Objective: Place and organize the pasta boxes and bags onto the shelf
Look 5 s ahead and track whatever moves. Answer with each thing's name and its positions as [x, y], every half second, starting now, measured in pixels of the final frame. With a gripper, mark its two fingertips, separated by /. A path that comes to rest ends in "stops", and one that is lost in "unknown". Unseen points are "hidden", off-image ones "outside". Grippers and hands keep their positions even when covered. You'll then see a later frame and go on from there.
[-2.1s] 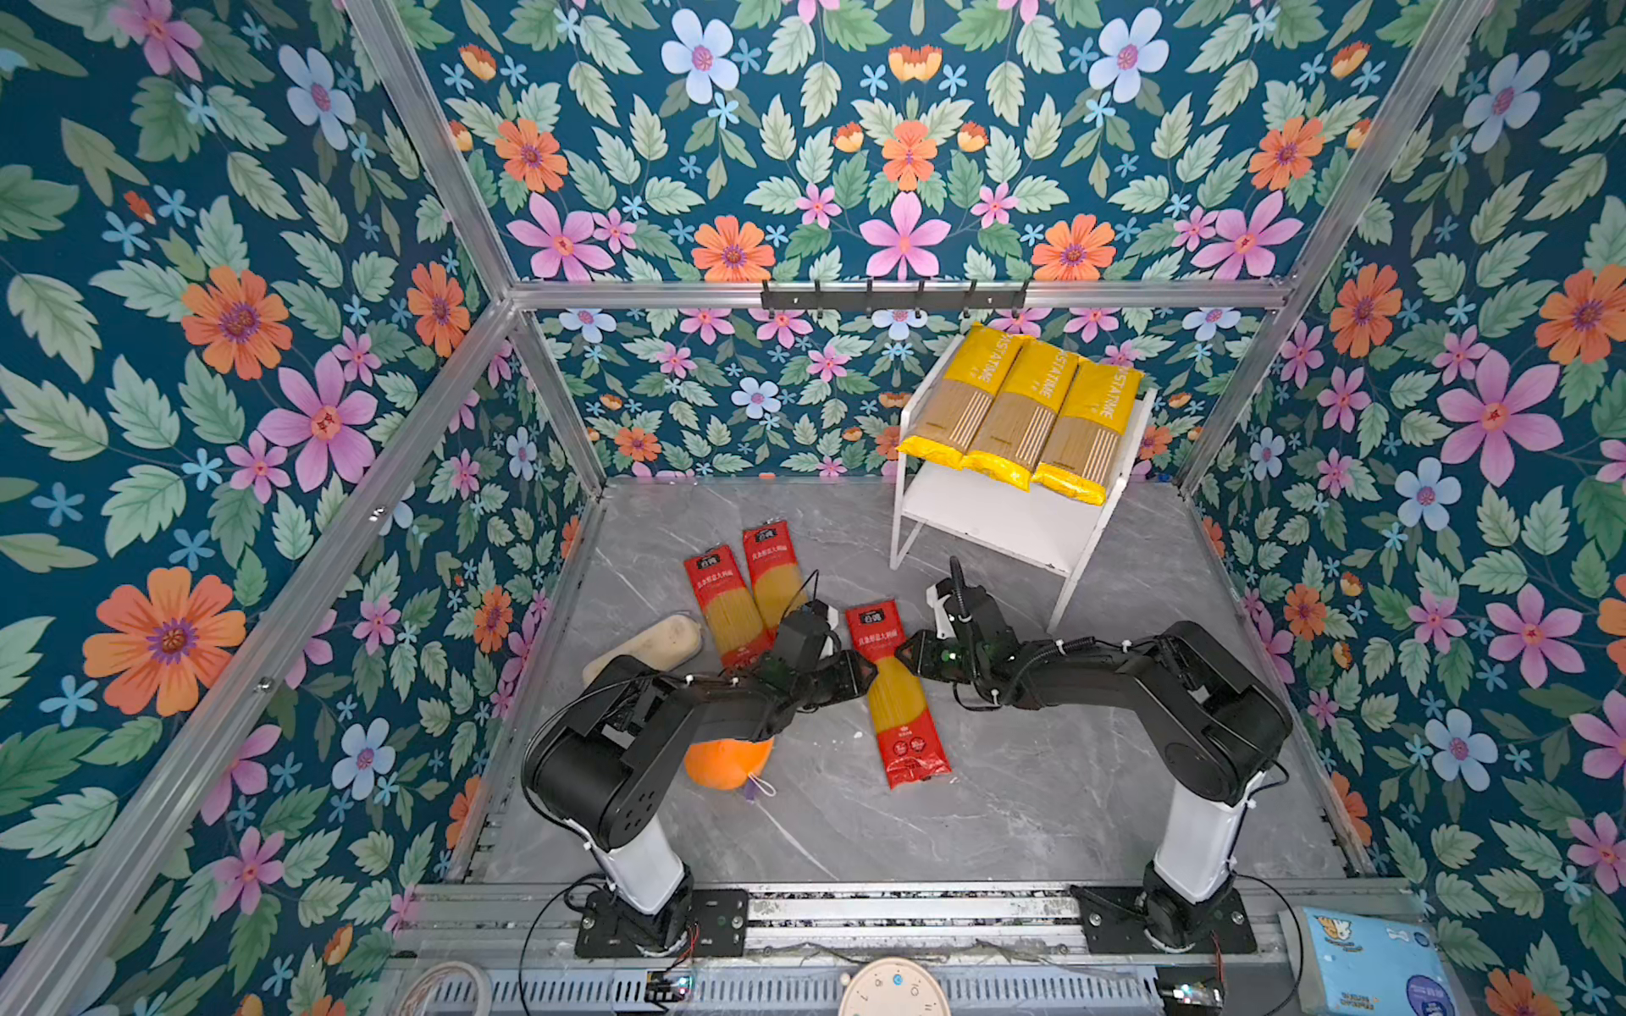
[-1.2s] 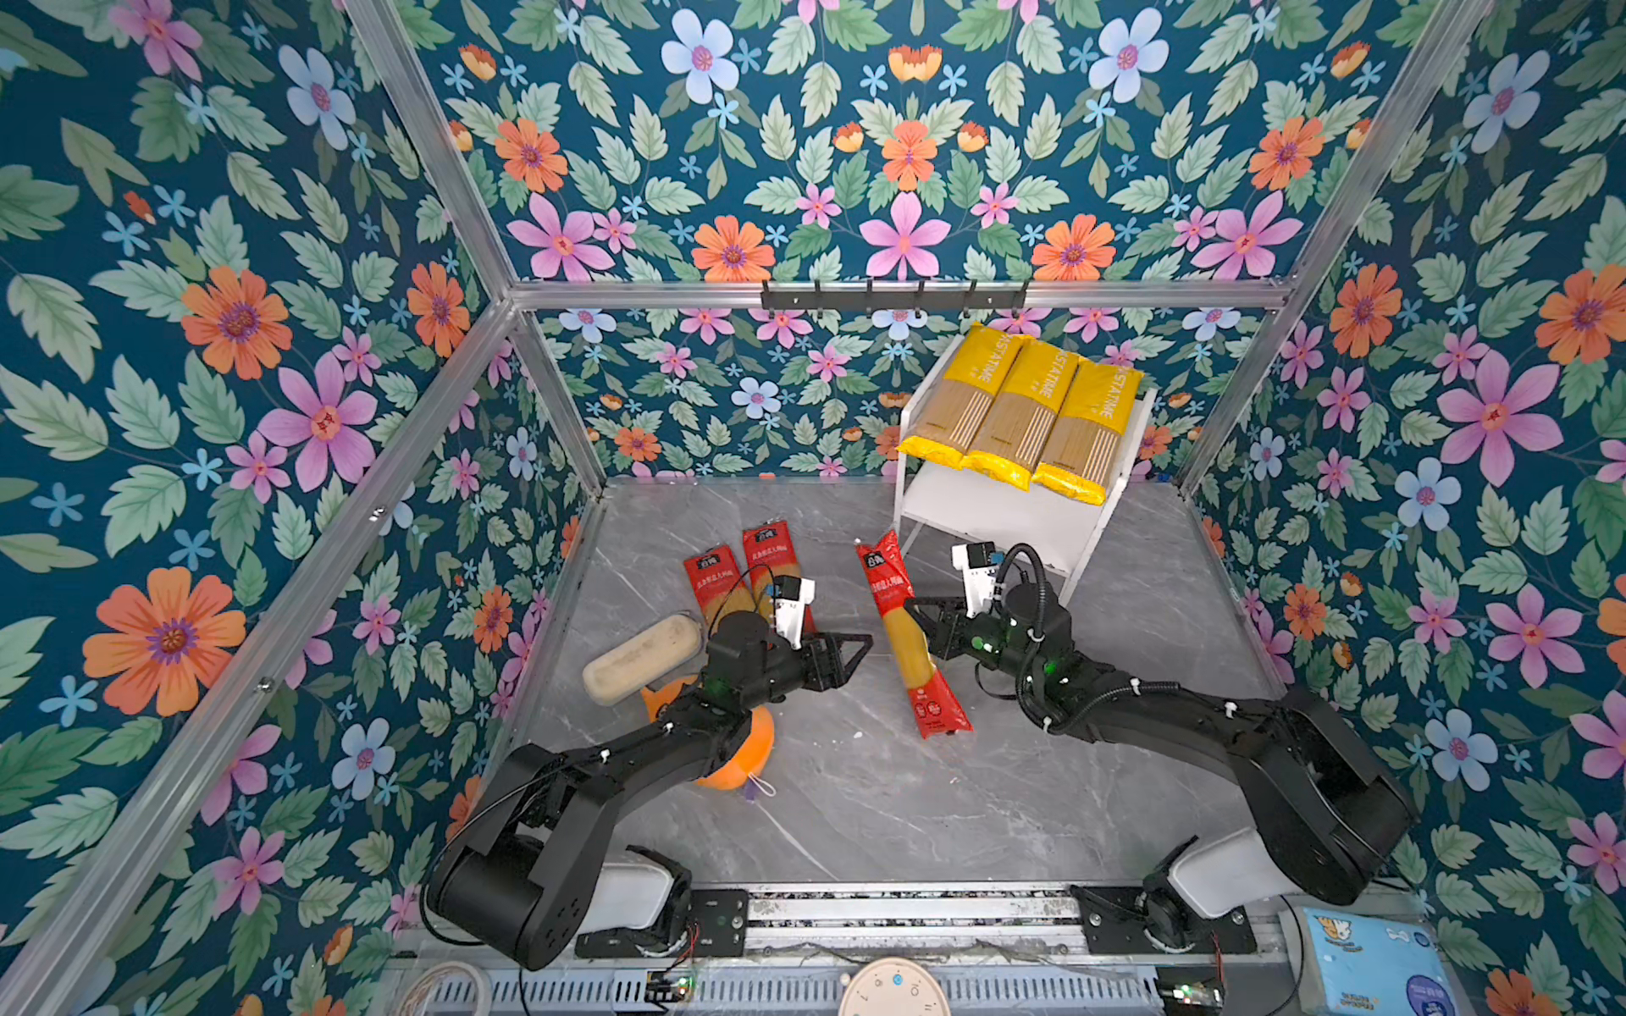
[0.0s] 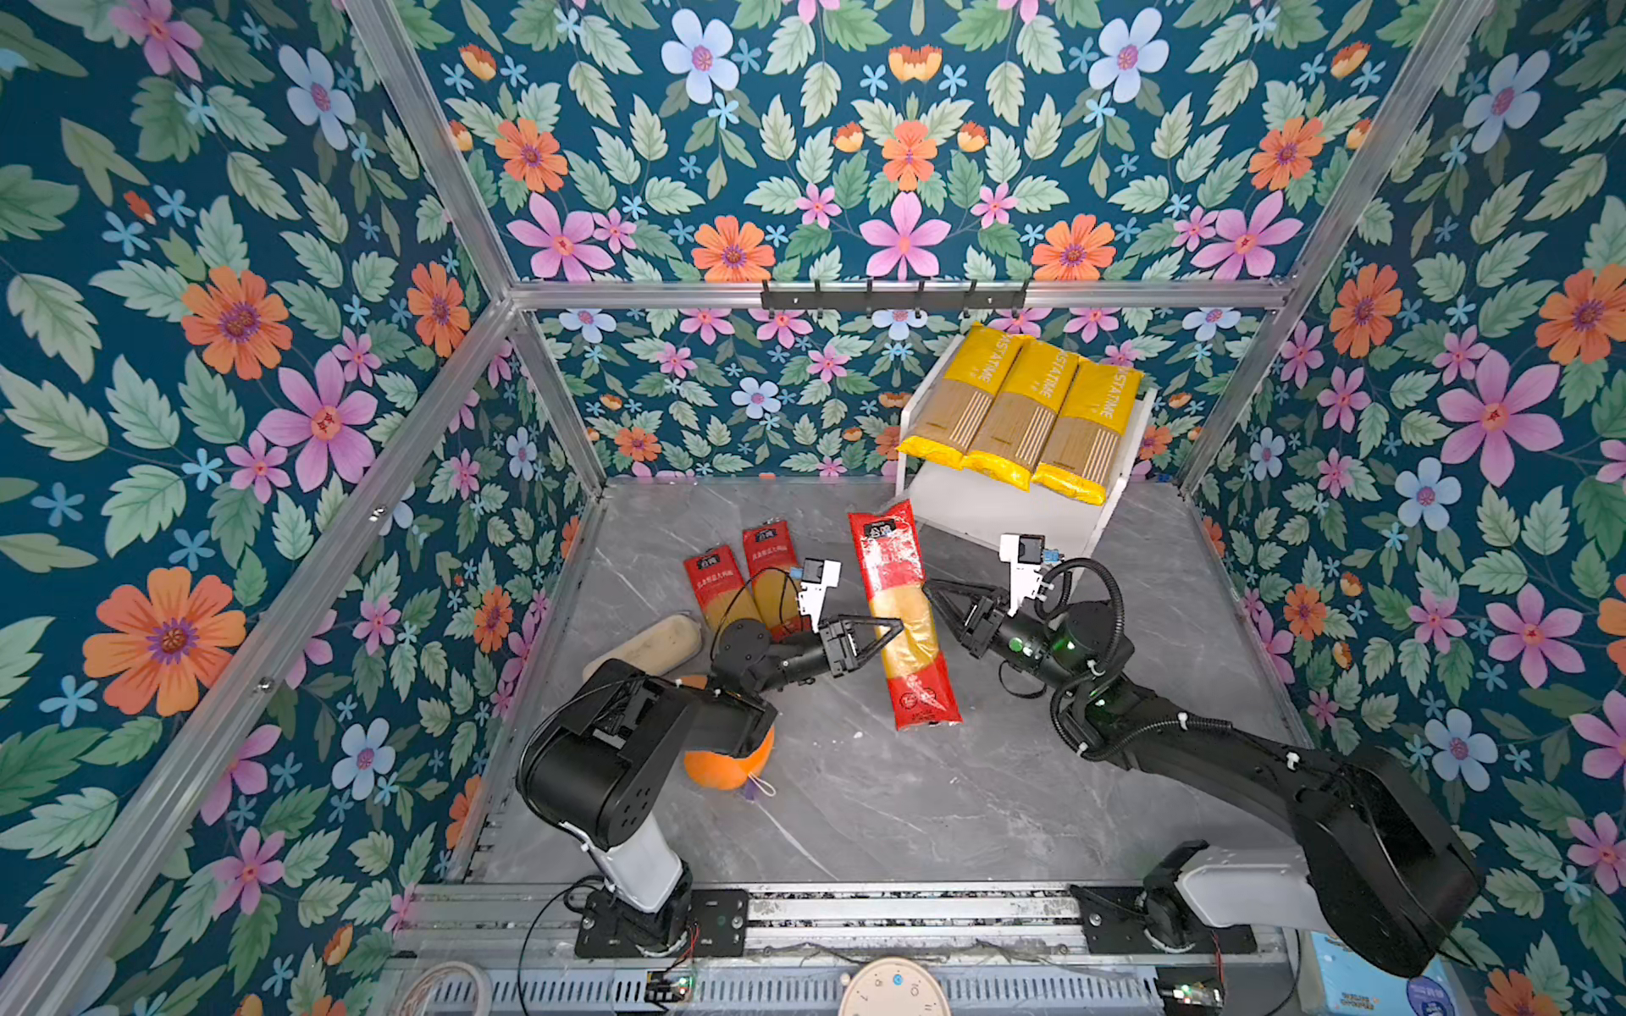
red spaghetti bag: [905, 615] [907, 627] [925, 617] [942, 588] [948, 556] [953, 517] [965, 488] [962, 476] stops
robot's left gripper: [898, 622]/[900, 623] [904, 627]/[906, 626] [925, 615]/[927, 614] [940, 589]/[942, 587] [938, 552]/[942, 549] [896, 543]/[906, 535] [868, 575]/[879, 567] [857, 597]/[868, 589] [856, 601]/[867, 592] [856, 599]/[867, 590] [831, 606]/[847, 600]
robot's right gripper: [925, 586]/[930, 583] [945, 682]/[969, 680] [938, 696]/[956, 694] [937, 675]/[943, 676] [947, 626]/[950, 627] [947, 581]/[949, 583] [950, 543]/[952, 545] [945, 528]/[947, 530] [935, 522]/[936, 524] [928, 523]/[939, 539] [926, 563]/[939, 578]

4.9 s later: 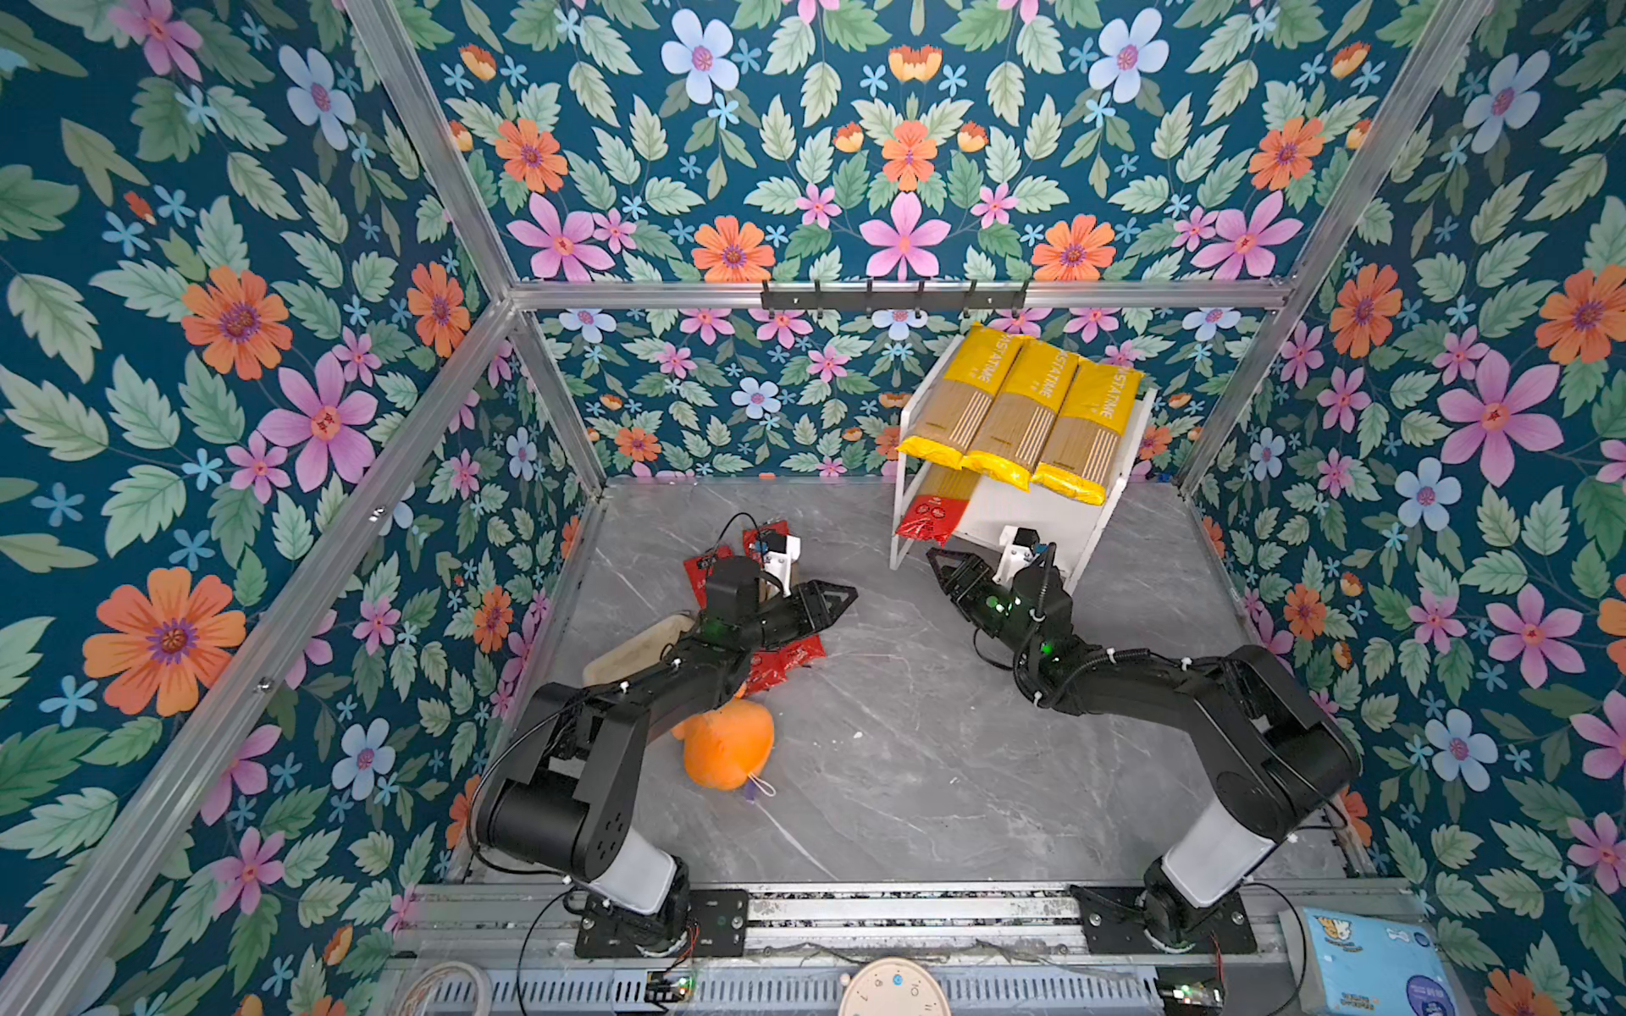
red spaghetti bag: [780, 592] [780, 592] [780, 592] [782, 594] [808, 616] [847, 671] [858, 687] stops
robot's left gripper: [841, 600]/[856, 593] [794, 646]/[814, 639] [762, 652]/[786, 644] [735, 654]/[761, 645] [737, 657]/[763, 648] [769, 661]/[792, 653] [796, 664]/[819, 658] [812, 672]/[834, 666] [816, 676]/[837, 670] [820, 653]/[841, 648] [813, 628]/[839, 630]
robot's right gripper: [931, 552]/[943, 568] [874, 623]/[895, 632] [811, 643]/[840, 641] [786, 648]/[819, 637] [826, 666]/[850, 653] [878, 744]/[900, 731] [881, 699]/[907, 694] [875, 651]/[901, 655] [858, 654]/[878, 657] [859, 644]/[865, 645] [865, 629]/[867, 629]

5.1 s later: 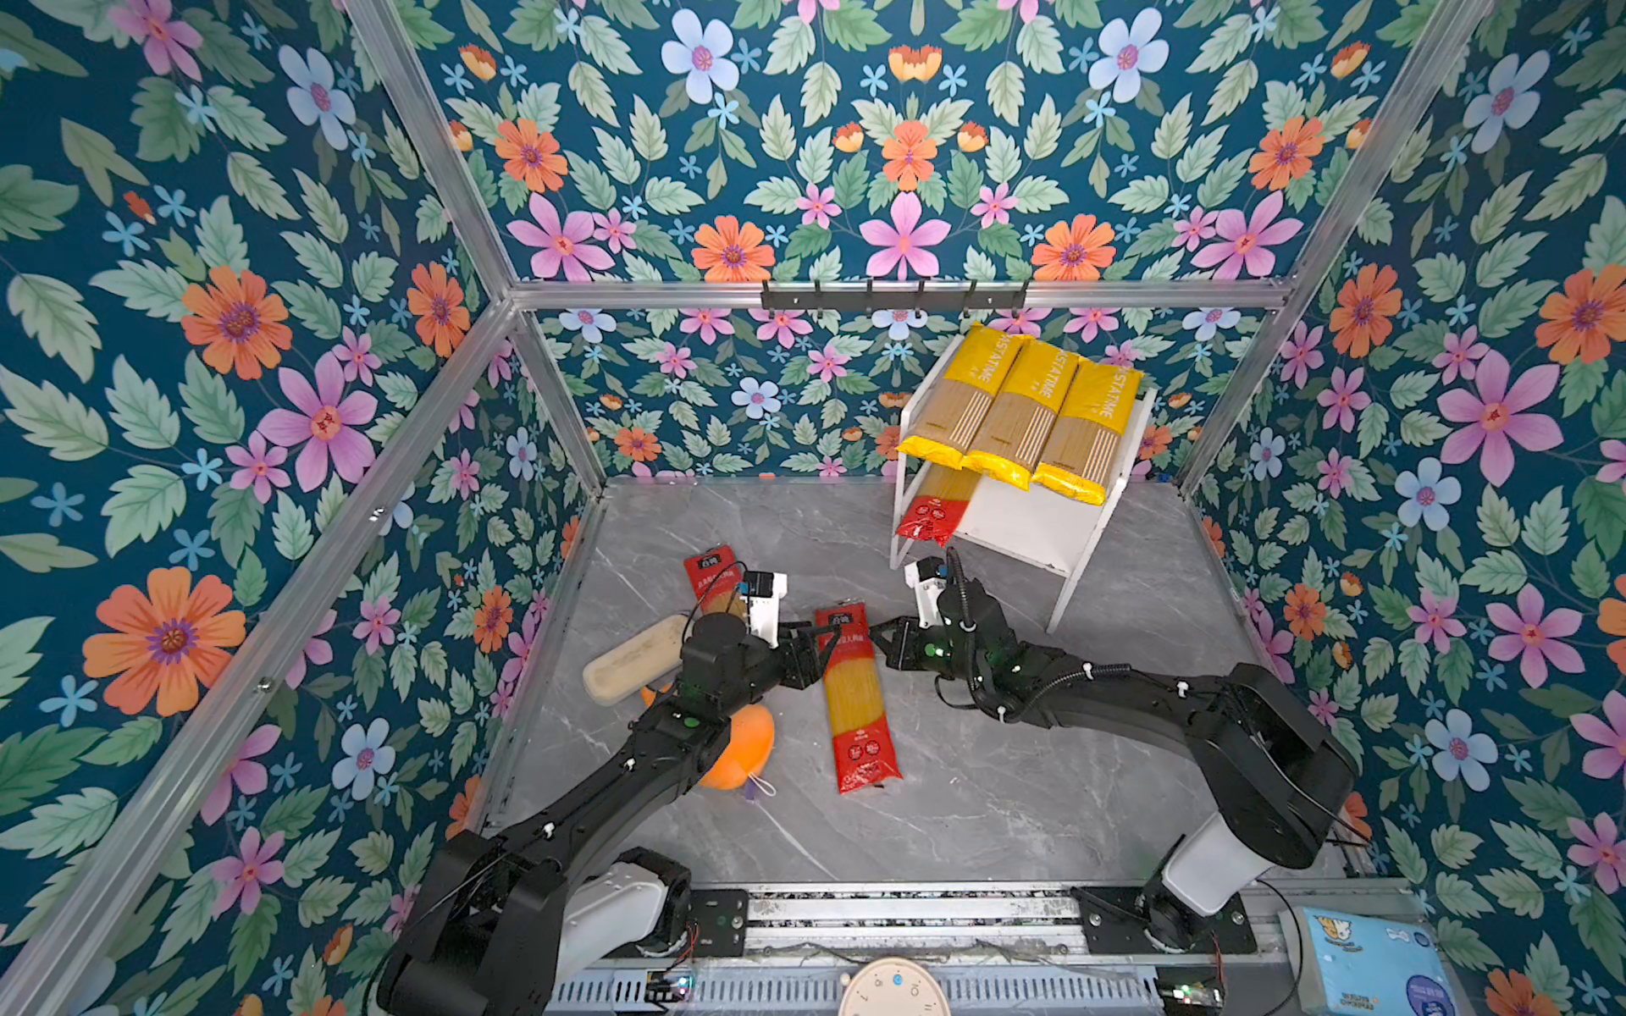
red spaghetti bag: [854, 696] [854, 696] [854, 694] [856, 675] [864, 636] [868, 618] [870, 616] [892, 617] [925, 622] [959, 608] [977, 590]
robot's left gripper: [813, 626]/[839, 630] [809, 668]/[834, 662] [825, 689]/[845, 682] [824, 656]/[845, 651] [824, 643]/[848, 640] [852, 629]/[869, 637] [873, 629]/[880, 633] [878, 654]/[883, 653] [927, 670]/[932, 670] [963, 622]/[969, 621] [982, 604]/[986, 602]
robot's right gripper: [870, 631]/[873, 631] [865, 654]/[886, 657] [853, 670]/[868, 674] [864, 664]/[866, 664] [870, 621]/[872, 621] [864, 587]/[865, 586] [873, 586]/[874, 586] [903, 628]/[911, 627] [953, 656]/[968, 659] [954, 669]/[973, 671] [966, 661]/[978, 665]

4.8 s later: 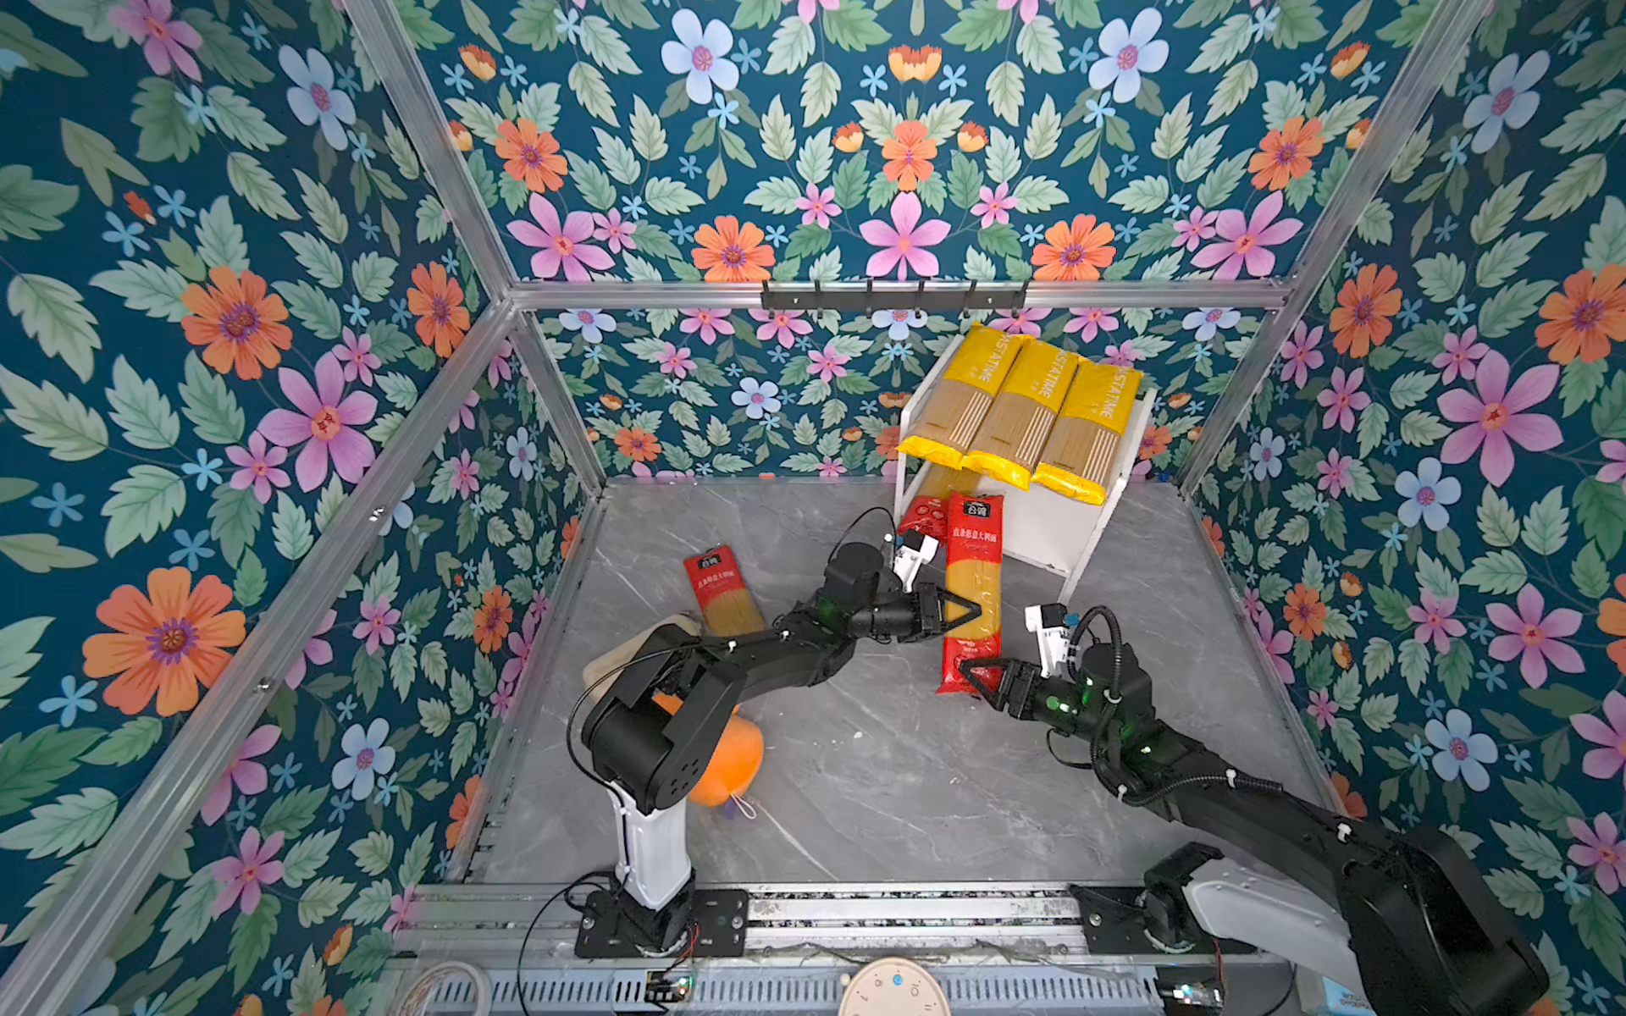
red spaghetti bag: [973, 594] [983, 584] [986, 561] [1001, 534] [1006, 508] [1006, 505] stops
robot's left gripper: [977, 612]/[982, 610] [987, 600]/[992, 596] [966, 579]/[976, 573] [938, 588]/[949, 582] [892, 623]/[904, 616] [891, 624]/[903, 618] [891, 625]/[902, 619] [891, 625]/[903, 619] [861, 616]/[875, 609] [800, 624]/[828, 613] [729, 659]/[768, 641]
robot's right gripper: [961, 668]/[977, 671] [974, 656]/[980, 659] [976, 627]/[980, 629] [976, 593]/[979, 597] [979, 553]/[982, 558] [984, 564]/[990, 573] [988, 555]/[990, 556] [987, 551]/[993, 556] [970, 575]/[985, 586] [940, 608]/[957, 618] [927, 609]/[942, 620]

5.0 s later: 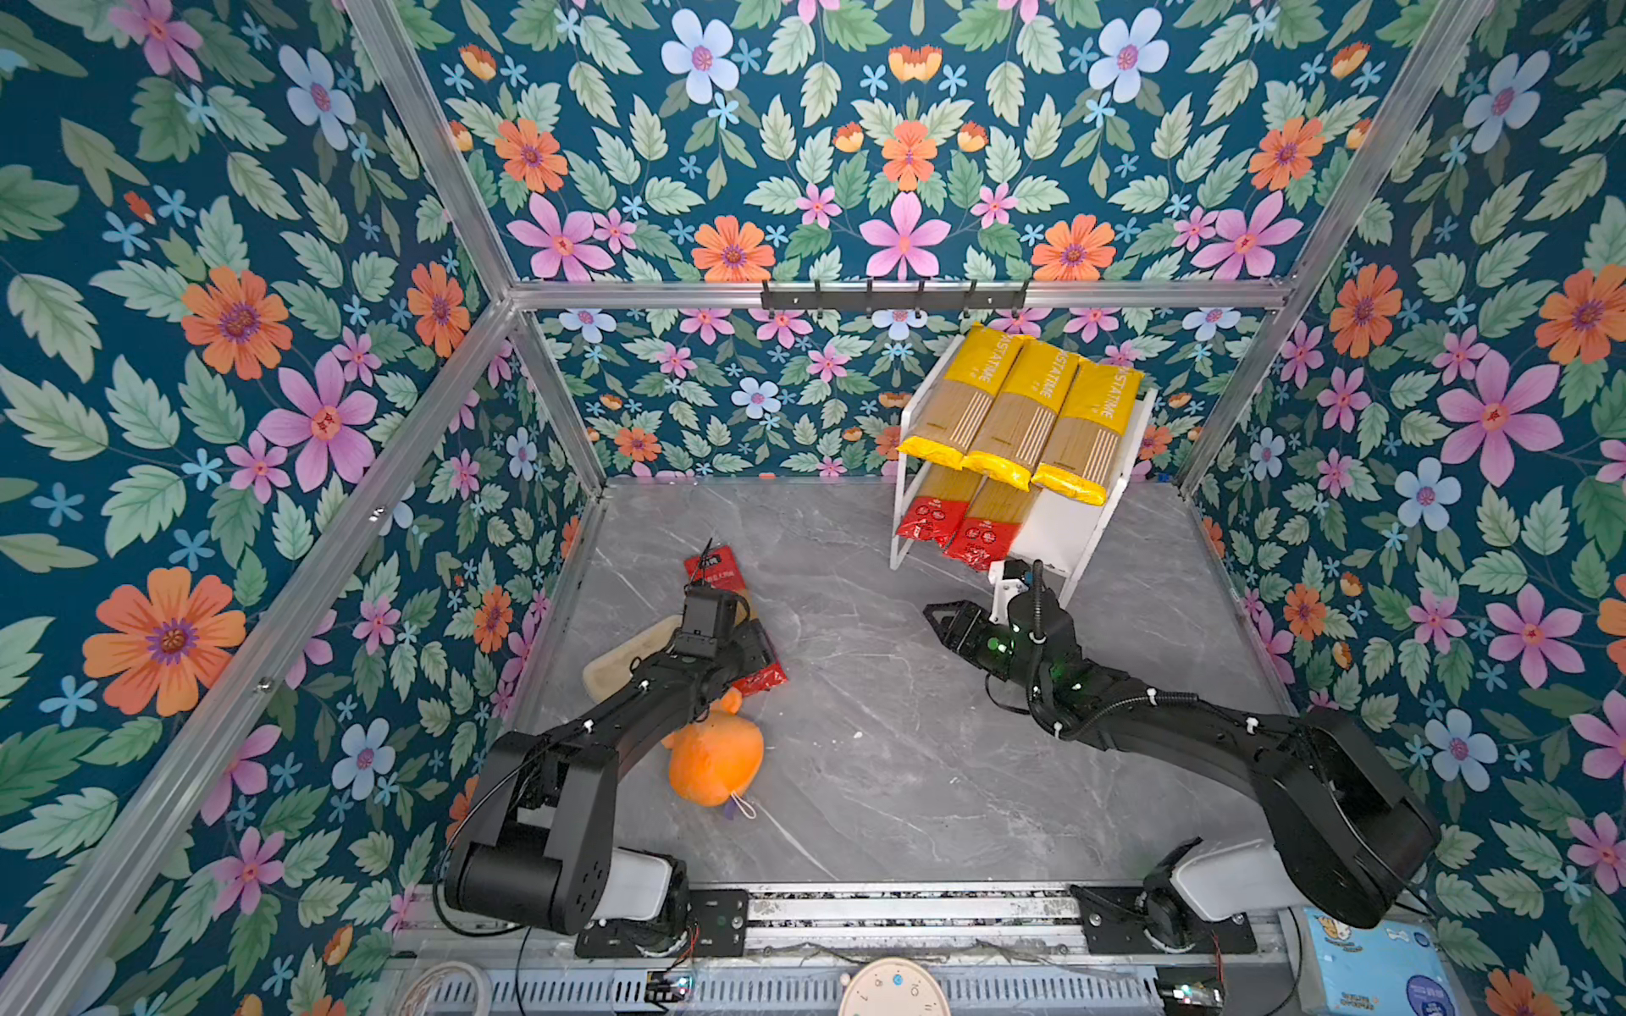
red spaghetti bag: [734, 620] [761, 620] [809, 641] [835, 655] [838, 655] [850, 658] [856, 660] [859, 668] [864, 684] [864, 693] [864, 701]
robot's left gripper: [729, 659]/[768, 641] [758, 666]/[789, 653] [825, 691]/[856, 682] [806, 678]/[838, 665] [786, 658]/[816, 647] [831, 690]/[861, 684] [822, 714]/[853, 705] [831, 696]/[855, 687] [844, 727]/[866, 719] [835, 699]/[859, 691] [841, 694]/[865, 687]
robot's right gripper: [927, 609]/[942, 620] [928, 610]/[943, 621] [929, 613]/[943, 623] [925, 611]/[940, 622] [914, 620]/[928, 631] [913, 632]/[928, 642] [889, 651]/[905, 660] [873, 678]/[880, 682] [877, 719]/[885, 723] [882, 665]/[900, 675] [877, 654]/[883, 656]

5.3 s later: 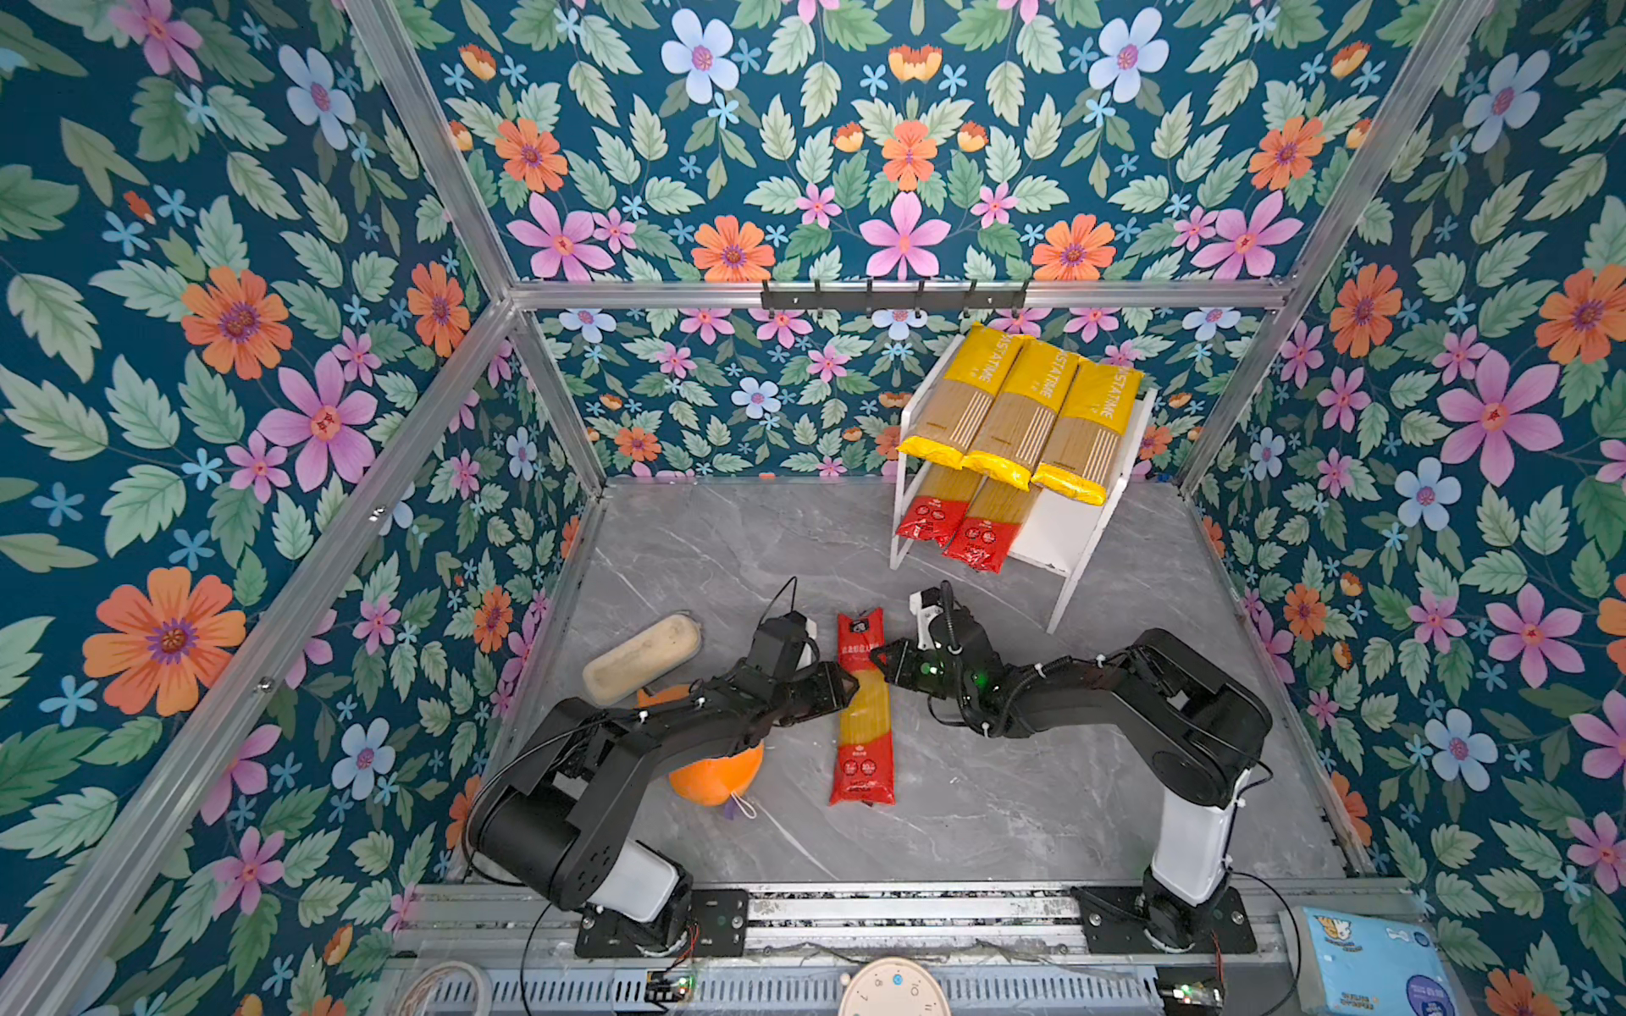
red spaghetti bag: [864, 706] [874, 681] [882, 646] [887, 626] [894, 626] [903, 630] [917, 635] [940, 602] [951, 583] [957, 578] [963, 574]
robot's left gripper: [833, 695]/[857, 687] [824, 683]/[851, 675] [851, 653]/[876, 654] [877, 634]/[891, 641] [893, 639]/[899, 642] [894, 651]/[899, 651] [917, 649]/[923, 648] [942, 614]/[947, 611] [953, 596]/[958, 593] [956, 591]/[961, 588] [953, 587]/[964, 580]
robot's right gripper: [873, 654]/[876, 655] [872, 634]/[874, 635] [884, 591]/[886, 590] [894, 568]/[895, 567] [904, 571]/[905, 570] [923, 596]/[930, 596] [946, 632]/[961, 635] [950, 654]/[966, 659] [954, 664]/[966, 669] [963, 658]/[968, 661] [973, 642]/[975, 643]

